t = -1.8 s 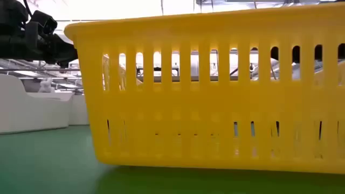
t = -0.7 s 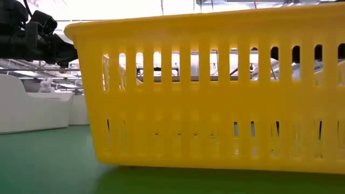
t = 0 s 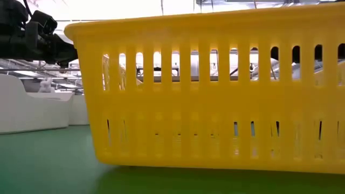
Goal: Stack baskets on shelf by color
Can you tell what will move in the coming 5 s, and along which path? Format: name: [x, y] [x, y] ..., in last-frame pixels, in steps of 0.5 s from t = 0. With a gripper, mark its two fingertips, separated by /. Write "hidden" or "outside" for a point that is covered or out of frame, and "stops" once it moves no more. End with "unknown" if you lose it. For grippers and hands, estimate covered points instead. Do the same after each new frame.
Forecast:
robot's left gripper: [90, 51]/[90, 51] [90, 51]/[90, 51] [90, 49]/[90, 49] [89, 30]/[89, 30] [89, 31]/[89, 31] [90, 30]/[90, 30] [95, 28]/[95, 28] [98, 28]/[98, 28] [97, 25]/[97, 25] [91, 13]/[91, 12] [97, 21]/[97, 21]
robot's right gripper: [262, 55]/[261, 56] [262, 53]/[261, 55] [261, 48]/[260, 51] [260, 52]/[260, 54] [251, 58]/[255, 61] [289, 81]/[296, 84] [302, 71]/[307, 75] [327, 70]/[327, 73] outside [285, 75]/[289, 74] [293, 89]/[300, 86]

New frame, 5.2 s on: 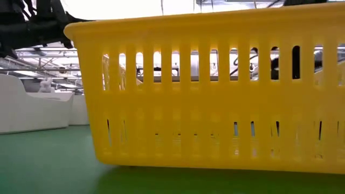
black perforated basket: [307, 116] [307, 116] [307, 116] [317, 113] stops
robot's right gripper: [296, 98]/[304, 96] [298, 111]/[306, 110] [299, 110]/[300, 110] [286, 73]/[287, 73] [284, 43]/[285, 43] [268, 54]/[268, 54] [282, 35]/[282, 35] [338, 56]/[338, 56] outside outside [338, 75]/[343, 75]

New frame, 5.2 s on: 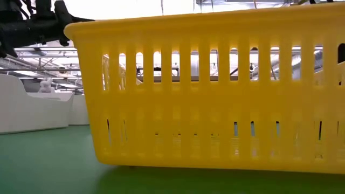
robot's left gripper: [95, 21]/[95, 21] [95, 21]/[95, 21] [97, 27]/[98, 27] [97, 28]/[97, 28] [96, 26]/[96, 25] [96, 27]/[96, 27] [96, 27]/[96, 27] [96, 27]/[97, 27] [96, 27]/[97, 27] [96, 27]/[96, 27] [95, 24]/[95, 24]
robot's right gripper: [342, 75]/outside outside outside outside outside outside outside outside [342, 17]/[342, 17] [311, 23]/[311, 23] [327, 28]/[327, 28]

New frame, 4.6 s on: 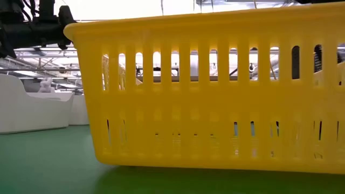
robot's right gripper: [316, 25]/[316, 25] [322, 32]/[322, 32] [307, 56]/[307, 56] [314, 56]/[314, 56] [329, 91]/[327, 92] [301, 73]/[299, 75] outside outside outside outside outside

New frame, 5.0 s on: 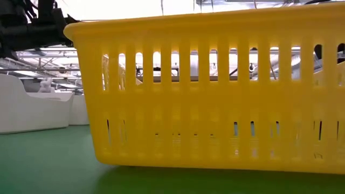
black perforated basket: [317, 113] [321, 75] [270, 56] [226, 45] [216, 63] [215, 65] stops
robot's left gripper: [100, 27]/[100, 25] [100, 27]/[100, 25] [100, 26]/[100, 24] [99, 25]/[99, 22] [99, 25]/[99, 22] [100, 27]/[100, 24] [100, 28]/[101, 26] [101, 31]/[102, 29] [102, 32]/[102, 30] [102, 33]/[102, 30] [105, 51]/[105, 48]
robot's right gripper: outside outside [276, 32]/[275, 32] [229, 44]/[228, 44] [219, 59]/[219, 59] [222, 61]/[222, 62] [225, 61]/[225, 62] [224, 55]/[222, 56] outside/[222, 1] [213, 14]/[212, 17] [220, 4]/[217, 9]

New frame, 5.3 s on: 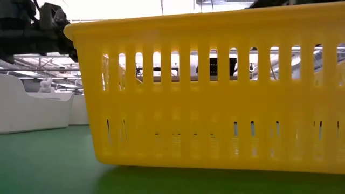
yellow slotted basket: [186, 114] [186, 114] [186, 114] [186, 114] [186, 114] [186, 114] [186, 112] [195, 59] [208, 7] [221, 16] [234, 25]
robot's left gripper: [103, 38]/[101, 34] [113, 42]/[111, 39] [126, 51]/[126, 47] [126, 58]/[126, 53] [126, 52]/[125, 46] [128, 39]/[128, 34] [129, 39]/[129, 35] [129, 37]/[129, 33] [138, 31]/[140, 29] [142, 25]/[143, 23] [141, 33]/[141, 28]
robot's right gripper: [214, 18]/[211, 21] [201, 36]/[201, 37] [206, 41]/[205, 42] [203, 55]/[203, 57] [198, 52]/[197, 57] [186, 87]/[186, 89] [191, 110]/[191, 110] [201, 68]/[201, 68] outside outside [233, 35]/[233, 36]

